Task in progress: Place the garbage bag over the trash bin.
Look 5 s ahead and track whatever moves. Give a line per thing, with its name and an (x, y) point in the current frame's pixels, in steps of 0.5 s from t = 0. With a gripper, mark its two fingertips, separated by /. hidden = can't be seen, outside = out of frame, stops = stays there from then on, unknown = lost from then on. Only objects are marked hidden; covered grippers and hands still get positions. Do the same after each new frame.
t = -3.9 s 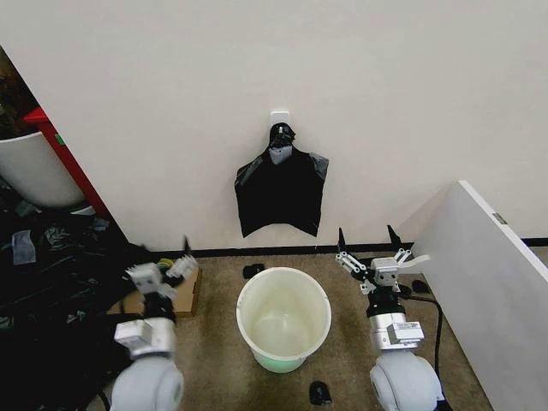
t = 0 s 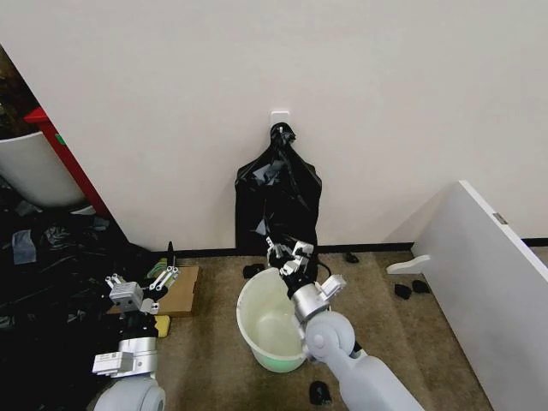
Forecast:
pale green plastic trash bin: (283, 319) (283, 319) (285, 319) (288, 314) (272, 308) (260, 305) stops
robot's right gripper: (265, 228)/(265, 228) (256, 244)/(256, 244) (259, 262)/(259, 262) (266, 273)/(266, 273) (256, 258)/(256, 258) (263, 274)/(263, 274) (264, 295)/(263, 295) (274, 285)/(267, 298) (310, 257)/(286, 276) (326, 234)/(293, 247) (306, 227)/(286, 244)

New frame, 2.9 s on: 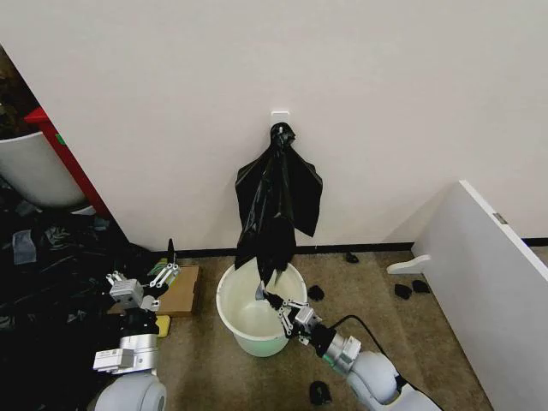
black garbage bag: (271, 212) (276, 214) (278, 206) (280, 198) stops
robot's right gripper: (264, 289)/(264, 289) (271, 280)/(266, 288) (304, 264)/(284, 284) (327, 238)/(295, 248) (310, 227)/(289, 243) (308, 225)/(292, 240) (294, 224)/(288, 229) (307, 221)/(307, 221) (293, 225)/(288, 230) (295, 218)/(282, 232) (314, 212)/(299, 225)

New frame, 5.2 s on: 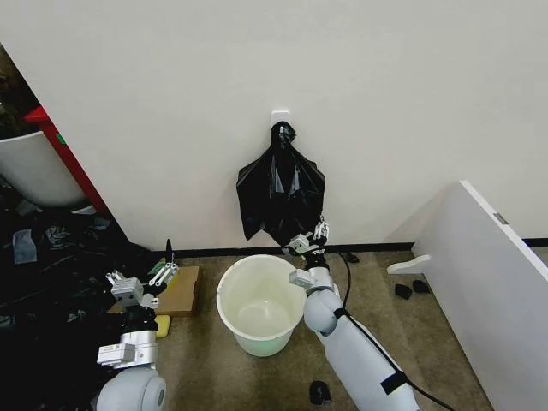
black garbage bag: (282, 195) (282, 196) (276, 193) (269, 190) (267, 190) (270, 189) (271, 188) (264, 201) (258, 209) (258, 216) (253, 242)
robot's left gripper: (125, 248)/(167, 242) (127, 245)/(169, 240) (156, 214)/(194, 218) (205, 199)/(230, 220) (229, 200)/(243, 226) (244, 203)/(252, 218) (246, 211)/(246, 211) (207, 198)/(208, 198) (198, 218)/(198, 218) (198, 207)/(198, 207) (195, 230)/(195, 230)
robot's right gripper: (316, 211)/(302, 221) (304, 217)/(299, 219) (287, 216)/(287, 216) (262, 214)/(262, 215) (260, 213)/(260, 213) (260, 211)/(259, 211) (260, 212)/(260, 212) (279, 230)/(279, 230) (279, 259)/(279, 259) (276, 241)/(275, 241) (272, 263)/(272, 263)

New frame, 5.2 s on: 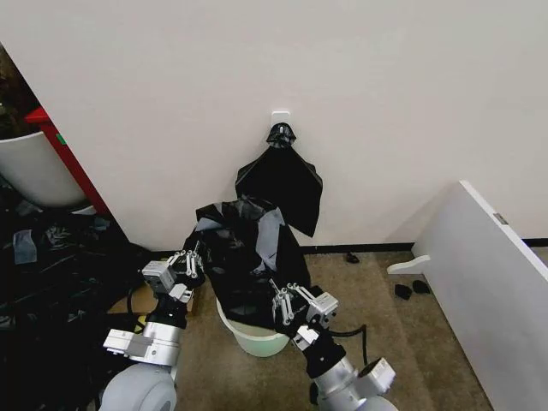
black garbage bag: (249, 257) (243, 247) (251, 269) (257, 285) (256, 293) (259, 303) (259, 310) (255, 315) (250, 313) (256, 316) (259, 312)
robot's left gripper: (195, 233)/(195, 233) (204, 231)/(204, 231) (219, 245)/(219, 245) (215, 276)/(215, 276) (196, 305)/(196, 305) (203, 327)/(203, 327) (202, 333)/(203, 333) (198, 334)/(198, 334) (176, 325)/(193, 324) (157, 329)/(196, 330) (154, 329)/(193, 328)
robot's right gripper: (269, 265)/(269, 265) (264, 261)/(264, 261) (278, 278)/(278, 278) (299, 296)/(299, 296) (303, 326)/(302, 326) (312, 338)/(312, 338) (313, 334)/(313, 334) (307, 324)/(307, 324) (304, 330)/(289, 345) (321, 330)/(298, 365) (327, 321)/(300, 347)

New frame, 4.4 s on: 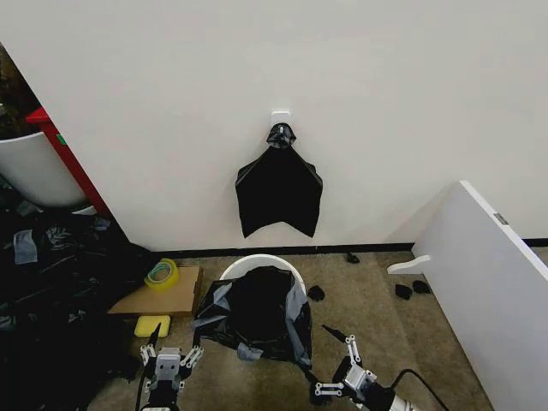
black garbage bag: (256, 317) (258, 313) (261, 309) (261, 308) (266, 307) (262, 308) stops
robot's left gripper: (159, 328)/(196, 329) (153, 330)/(192, 328) (166, 334)/(207, 339) (165, 331)/(206, 340) (200, 322)/(229, 348) (183, 318)/(205, 348) (167, 313)/(179, 348) (132, 269)/(156, 297) (116, 253)/(155, 265) (108, 262)/(148, 271) (104, 267)/(144, 273)
robot's right gripper: (321, 330)/(299, 364) (328, 320)/(301, 345) (324, 317)/(298, 347) (322, 312)/(294, 340) (313, 316)/(283, 345) (310, 316)/(281, 344) (310, 316)/(280, 343) (312, 278)/(280, 303) (310, 239)/(288, 253) (294, 246)/(276, 261) (289, 261)/(277, 270)

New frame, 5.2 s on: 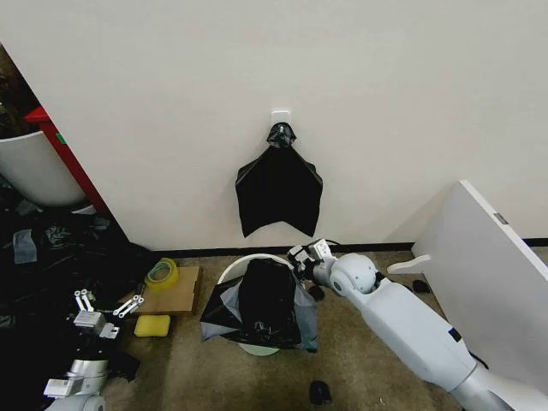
black garbage bag: (261, 308) (253, 300) (271, 297) (274, 302) (277, 307) (279, 311) (279, 311) (279, 311) (276, 310) (270, 309) (262, 308)
pale green plastic trash bin: (259, 304) (265, 301) (288, 301) (286, 307) (285, 313) (283, 318) stops
robot's left gripper: (96, 267)/(138, 272) (92, 264)/(135, 268) (94, 264)/(137, 267) (97, 264)/(140, 267) (101, 264)/(144, 268) (101, 266)/(144, 269) (107, 266)/(150, 270) (105, 266)/(148, 269) (107, 265)/(150, 268) (141, 253)/(179, 263) (176, 251)/(209, 268)
robot's right gripper: (285, 265)/(278, 271) (298, 276)/(298, 276) (323, 293)/(322, 292) (331, 316)/(325, 312) (351, 303)/(327, 290) (339, 296)/(305, 286) (345, 291)/(309, 285) (327, 302)/(303, 298) (317, 303)/(311, 302) (301, 305)/(301, 305) (279, 303)/(279, 303)

